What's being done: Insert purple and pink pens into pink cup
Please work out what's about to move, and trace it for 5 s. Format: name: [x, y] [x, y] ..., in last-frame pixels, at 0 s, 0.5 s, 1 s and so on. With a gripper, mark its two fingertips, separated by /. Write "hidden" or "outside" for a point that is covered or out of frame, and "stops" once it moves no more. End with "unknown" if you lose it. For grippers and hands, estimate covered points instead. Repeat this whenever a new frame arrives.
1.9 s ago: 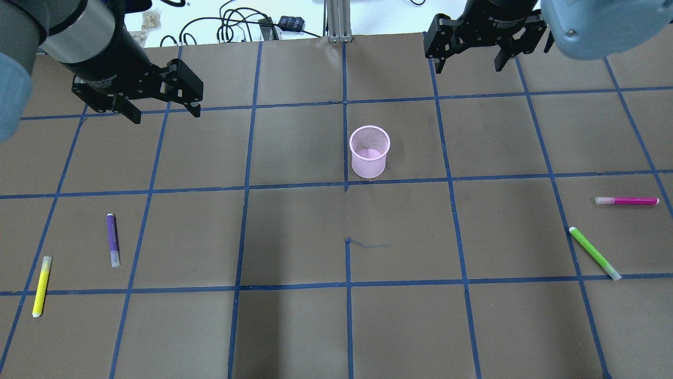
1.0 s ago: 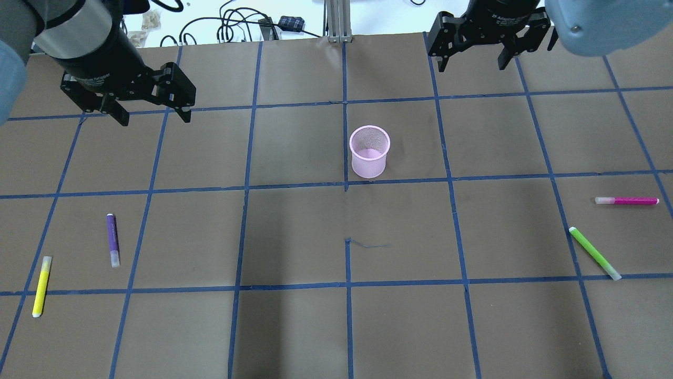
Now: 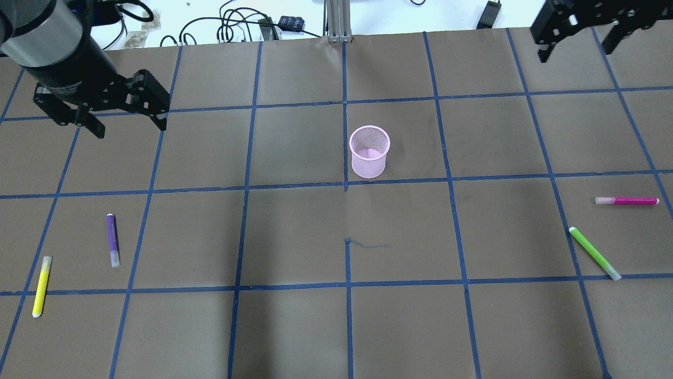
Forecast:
pink pen: [627, 201] [627, 201] [627, 201] [627, 201] [627, 201] [627, 201] [627, 201] [627, 201] [629, 200] [632, 196] [630, 166]
robot's left gripper: [94, 144]/[149, 133] [69, 183]/[114, 161] [71, 208]/[110, 186] [76, 218]/[112, 200] [87, 219]/[117, 205] [90, 221]/[121, 207] [96, 224]/[125, 210] [104, 224]/[125, 214] [113, 223]/[121, 219] [111, 218]/[117, 214] [105, 212]/[112, 209]
robot's right gripper: [591, 60]/[651, 47] outside outside outside outside [672, 207]/[658, 175] [671, 212]/[656, 182] [663, 206]/[655, 190] [661, 203]/[655, 192] [665, 195]/[662, 188] outside

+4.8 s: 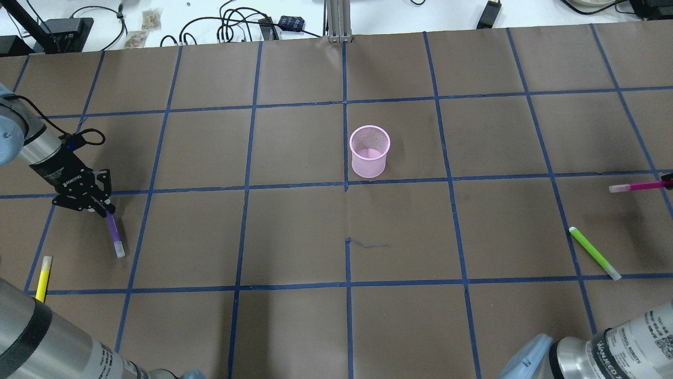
purple pen: [114, 232] [111, 220] [107, 209] [102, 199] [100, 193] [101, 194] [102, 192] [126, 175] [200, 147] [289, 130] [322, 128]
pink pen: [641, 186] [608, 128] [540, 106] [472, 104] [418, 110] [385, 126] [374, 145] [368, 152] stops
robot's left gripper: [107, 214]/[114, 211] [104, 203]/[111, 200] [99, 188]/[106, 185] [93, 172]/[100, 169] [93, 170]/[100, 167] [94, 170]/[101, 167] [94, 170]/[101, 167] [112, 154]/[120, 152] [176, 117]/[185, 115] [280, 105]/[287, 101] [323, 98]/[330, 94]
robot's right gripper: outside [653, 122]/[650, 115] [573, 98]/[572, 91] [479, 96]/[480, 90] [416, 110]/[418, 103] [397, 124]/[399, 118] [393, 138]/[395, 131] [405, 115]/[419, 80] [494, 60]/[524, 25] [516, 70]/[566, 56] [461, 80]/[518, 77]

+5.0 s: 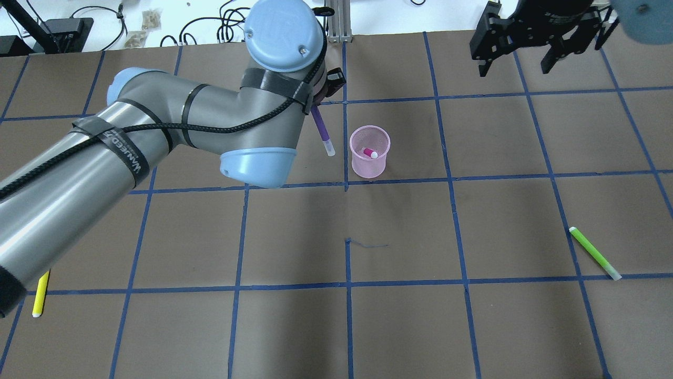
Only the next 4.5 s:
purple pen: [321, 128] [346, 127] [352, 129] [356, 132] [360, 135] [363, 138] [366, 141] stops
robot's left gripper: [321, 99]/[329, 96] [333, 98]/[340, 95] [340, 101]/[347, 98] [344, 103]/[351, 101] [348, 108]/[355, 106] [347, 114]/[356, 111] [326, 113]/[362, 102] [252, 103]/[295, 100] [178, 121]/[226, 112] [152, 116]/[206, 109]

